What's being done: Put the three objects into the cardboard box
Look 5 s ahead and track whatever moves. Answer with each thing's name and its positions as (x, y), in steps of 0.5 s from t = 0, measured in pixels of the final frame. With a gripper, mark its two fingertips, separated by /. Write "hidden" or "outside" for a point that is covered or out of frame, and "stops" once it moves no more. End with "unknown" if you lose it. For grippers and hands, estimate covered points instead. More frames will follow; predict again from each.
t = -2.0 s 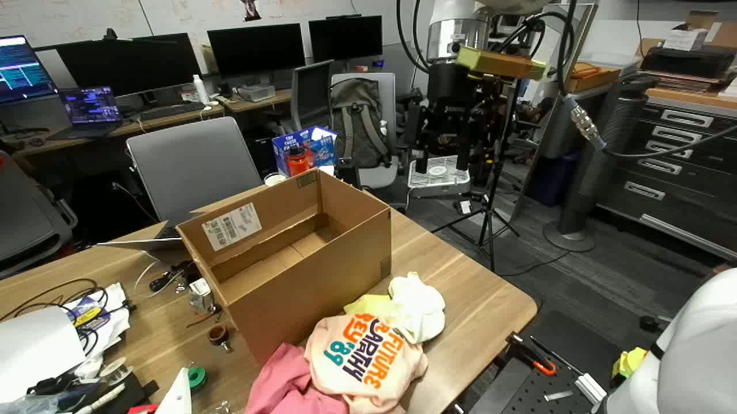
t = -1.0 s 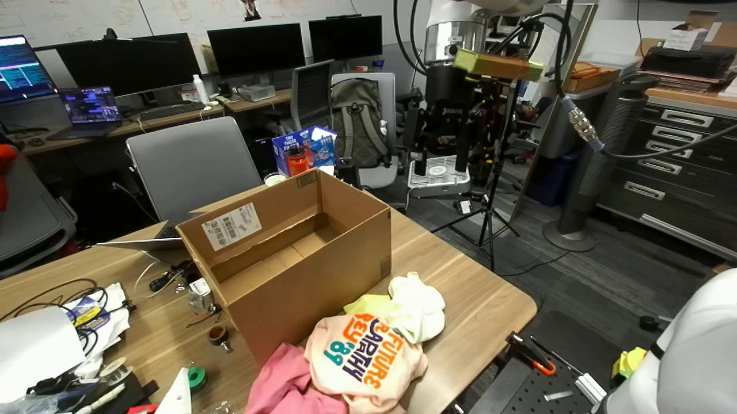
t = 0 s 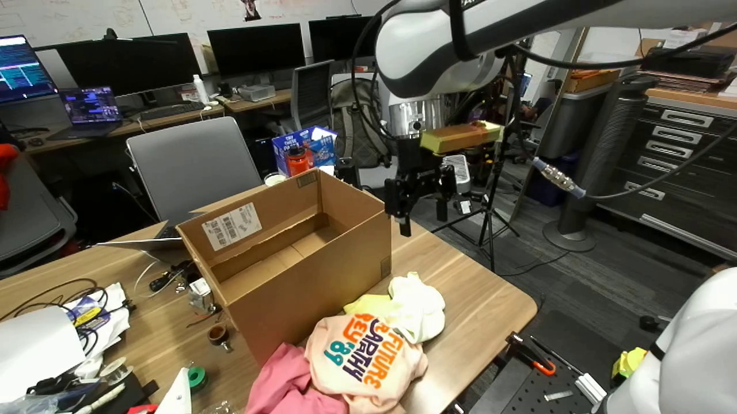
gripper: (443, 221)/(409, 235) (429, 229)/(397, 245) (422, 232)/(393, 249) (420, 246)/(390, 261) (432, 244)/(400, 254) (438, 249)/(405, 258) (437, 264)/(405, 275) (434, 280)/(401, 288) (439, 287)/(406, 293) (439, 294)/(406, 302) (432, 305)/(400, 313)

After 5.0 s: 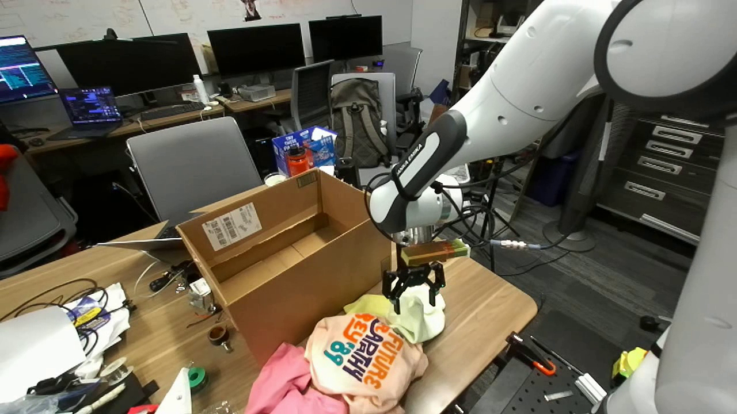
pale green cloth: (416, 308) (416, 308) (416, 309) (416, 310) (415, 310) (415, 308) (412, 304) (399, 290) (388, 256) (377, 221) (350, 191)
gripper: (432, 305)/(400, 313) (440, 311)/(409, 321) (440, 316)/(409, 326) (441, 322)/(411, 331) (430, 320)/(412, 325) (417, 307)/(417, 307) (412, 290)/(411, 290) (403, 266)/(402, 266) (395, 229)/(394, 229) (376, 186)/(375, 187) (350, 153)/(349, 153)

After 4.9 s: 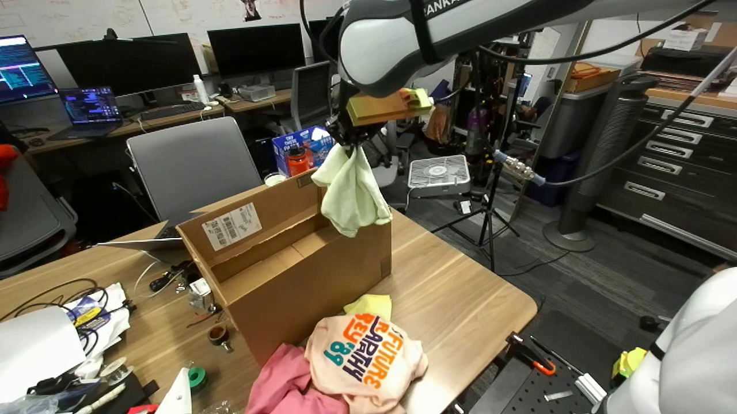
pale green cloth: (352, 191) (336, 191) (321, 204) (313, 204) (291, 216) (293, 236) (301, 259) (304, 268) stops
gripper: (353, 156)/(352, 156) (330, 155)/(329, 155) (307, 172)/(306, 172) (302, 170)/(301, 170) (287, 180)/(286, 180) (300, 172)/(288, 178) (331, 161)/(301, 176) (357, 153)/(324, 171) (383, 162)/(349, 182) (404, 192)/(368, 210) (415, 223)/(379, 240)

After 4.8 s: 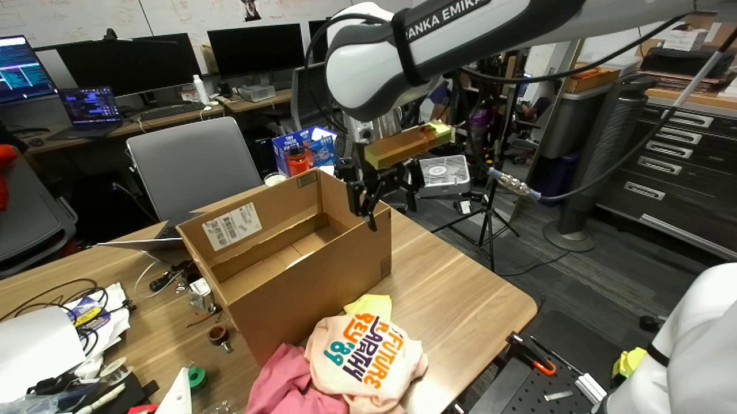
gripper: (412, 210)/(376, 228) (415, 239)/(380, 257) (420, 262)/(386, 280) (419, 284)/(387, 303) (417, 298)/(388, 320) (401, 303)/(371, 322) (402, 309)/(372, 327) (410, 317)/(380, 334) (406, 320)/(377, 337) (399, 322)/(370, 337) (405, 332)/(376, 348)

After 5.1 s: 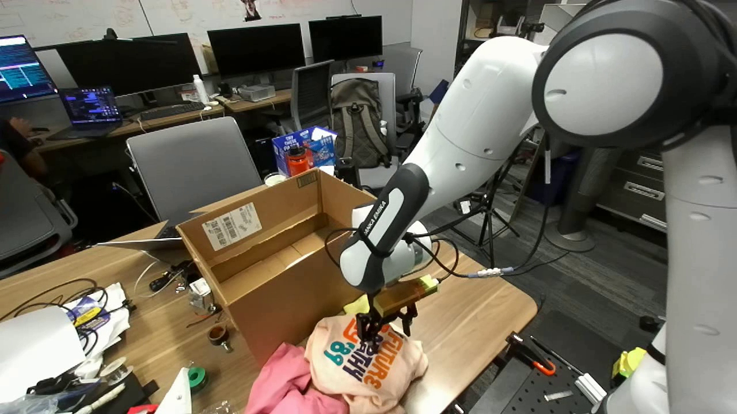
peach printed shirt: (365, 362) (365, 363) (366, 362) (365, 357) (361, 340) (361, 301) (363, 265) (353, 227) (340, 196) (338, 196) (331, 192)
gripper: (407, 334)/(377, 350) (410, 341)/(381, 357) (401, 343)/(386, 351) (389, 334)/(387, 335) (382, 304)/(380, 305) (373, 257)/(370, 257) (367, 225)/(365, 225) (352, 183)/(350, 183) (333, 125)/(331, 125) (331, 132)/(329, 132) (332, 148)/(330, 149)

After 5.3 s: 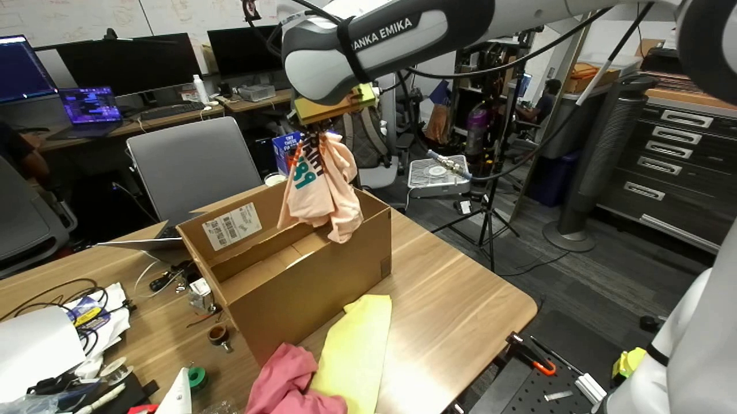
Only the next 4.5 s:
peach printed shirt: (321, 187) (313, 183) (296, 183) (284, 222) (289, 271) stops
gripper: (322, 140)/(320, 140) (314, 133)/(312, 134) (293, 133)/(291, 134) (286, 138)/(277, 141) (310, 134)/(281, 145) (337, 143)/(302, 159) (364, 157)/(328, 177) (382, 196)/(346, 216) (386, 250)/(352, 276) (381, 285)/(350, 315)

